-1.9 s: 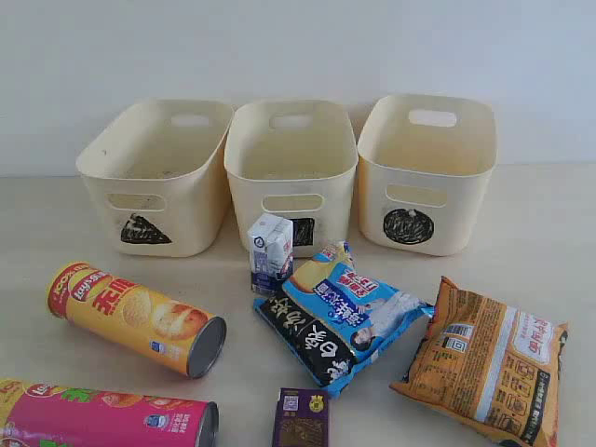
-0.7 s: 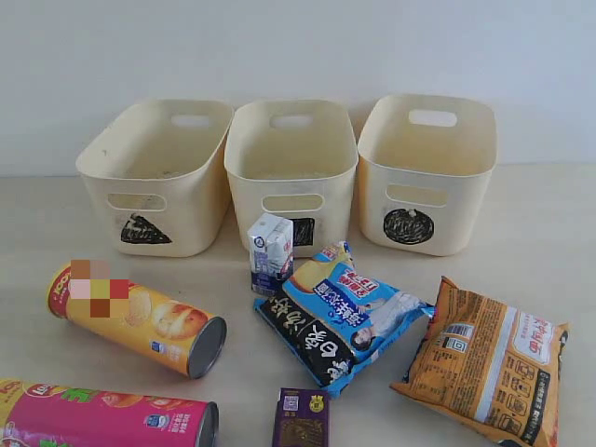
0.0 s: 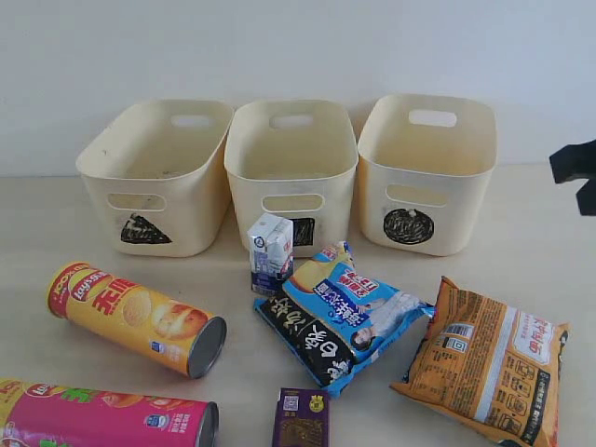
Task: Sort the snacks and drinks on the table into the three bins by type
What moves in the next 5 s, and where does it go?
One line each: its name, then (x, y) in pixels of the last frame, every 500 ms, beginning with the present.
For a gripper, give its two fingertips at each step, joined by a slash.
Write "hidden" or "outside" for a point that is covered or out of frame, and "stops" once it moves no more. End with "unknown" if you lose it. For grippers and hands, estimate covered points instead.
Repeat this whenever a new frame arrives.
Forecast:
orange noodle packet: (488, 361) (488, 361) (487, 361) (482, 361) (458, 357) (433, 349) (417, 343) (419, 325) (432, 232) (463, 142) (448, 154)
blue noodle packet: (338, 317) (338, 317) (338, 317) (338, 317) (336, 316) (326, 313) (314, 312) (308, 310) (292, 305) (315, 314) (315, 314)
robot's right gripper: (582, 202)/(582, 202) (546, 285)/(546, 285) (544, 318)/outside (524, 351)/(576, 398) (484, 337)/(517, 382) (437, 334)/(466, 369) (422, 348)/(439, 362) (423, 337)/(440, 349) (431, 222)/(442, 231) (484, 106)/(503, 114) (487, 23)/(515, 22)

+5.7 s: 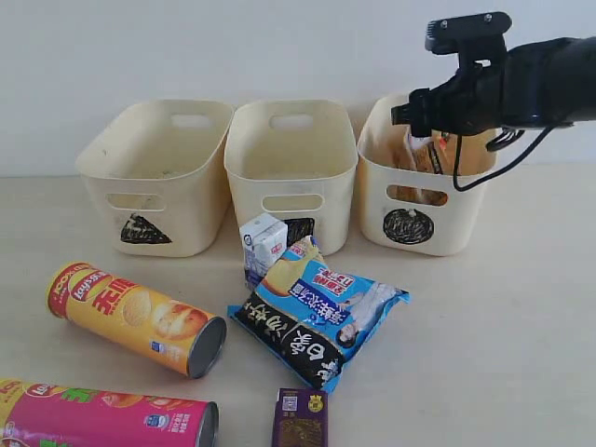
blue noodle packet: (315, 314) (315, 314) (315, 314) (315, 314) (315, 314) (315, 314) (315, 314) (315, 314) (321, 298) (338, 257) (355, 217)
robot's right gripper: (412, 116)/(463, 109) (452, 51)/(456, 50) (503, 59)/(503, 59) outside (398, 38)/(398, 38) (377, 196)/(377, 196) (342, 260)/(392, 250) (326, 296)/(382, 285) (301, 312)/(354, 307) (316, 324)/(340, 323) (321, 268)/(333, 267)

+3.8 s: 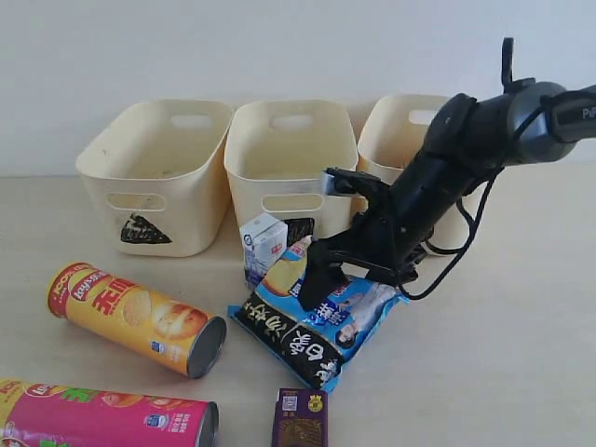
blue noodle packet: (315, 314) (331, 274) (348, 233) (378, 178) (437, 101) (414, 157) (398, 159) hidden (391, 160) stops
robot's right gripper: (302, 307)/(356, 302) (306, 322)/(351, 318) (320, 306)/(334, 305) (378, 157)/(393, 154) (433, 93)/(449, 91) (410, 118)/(462, 114) (456, 82)/(486, 73) (414, 208)/(414, 208) (261, 331)/(322, 308) (266, 438)/(336, 410) outside/(338, 443)

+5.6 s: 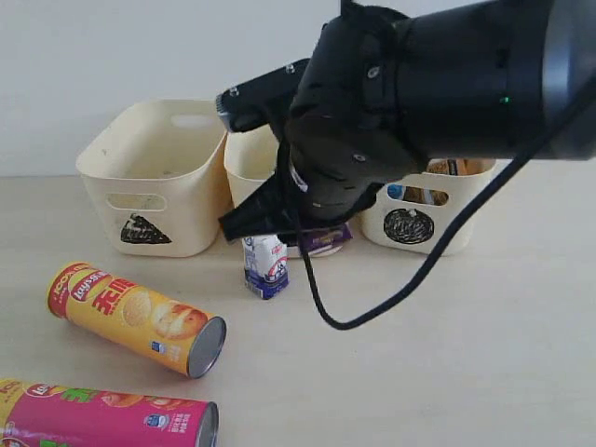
purple drink carton: (322, 222) (318, 121) (295, 127) (303, 155) (292, 207) (292, 207) (292, 207) (292, 207) hidden hidden hidden
robot's right gripper: (287, 227)/(326, 210) (296, 119)/(328, 116) (275, 133)/(303, 130) (285, 157)/(313, 154) (284, 120)/(320, 117) (344, 106)/(344, 106) (321, 215)/(321, 215) (300, 250)/(306, 247) (256, 246)/(310, 228) (253, 239)/(306, 222) (239, 284)/(290, 263)

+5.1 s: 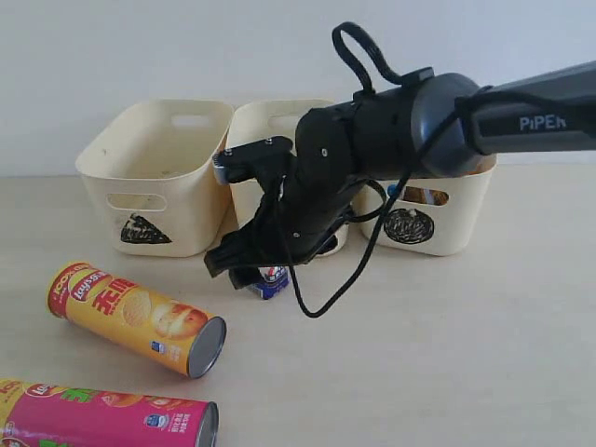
white and blue milk carton: (264, 255) (264, 255) (264, 256) (261, 245) (263, 168) (284, 86) (297, 129) (311, 172) (319, 197) (319, 197) hidden
robot's right gripper: (235, 283)/(286, 262) (223, 274)/(281, 245) (228, 262)/(284, 235) (243, 257)/(276, 241) (234, 153)/(273, 137) (281, 64)/(319, 58) (289, 130)/(323, 124) (290, 95)/(339, 87) (265, 152)/(270, 150) (215, 265)/(215, 264) (172, 342)/(221, 293)

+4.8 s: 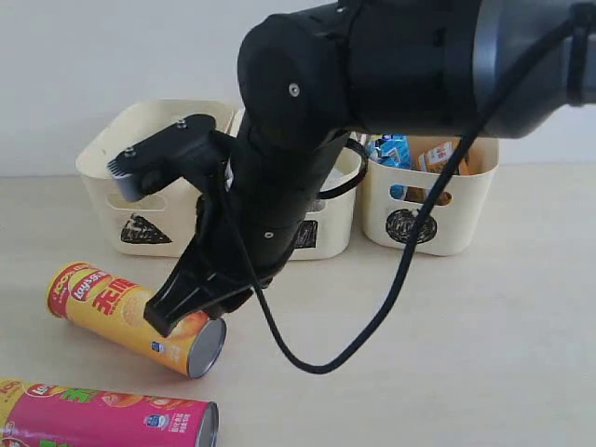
robot's right gripper: (206, 311)/(230, 288) (259, 278)/(263, 275) (529, 213)/(529, 213) outside outside outside outside outside outside outside outside

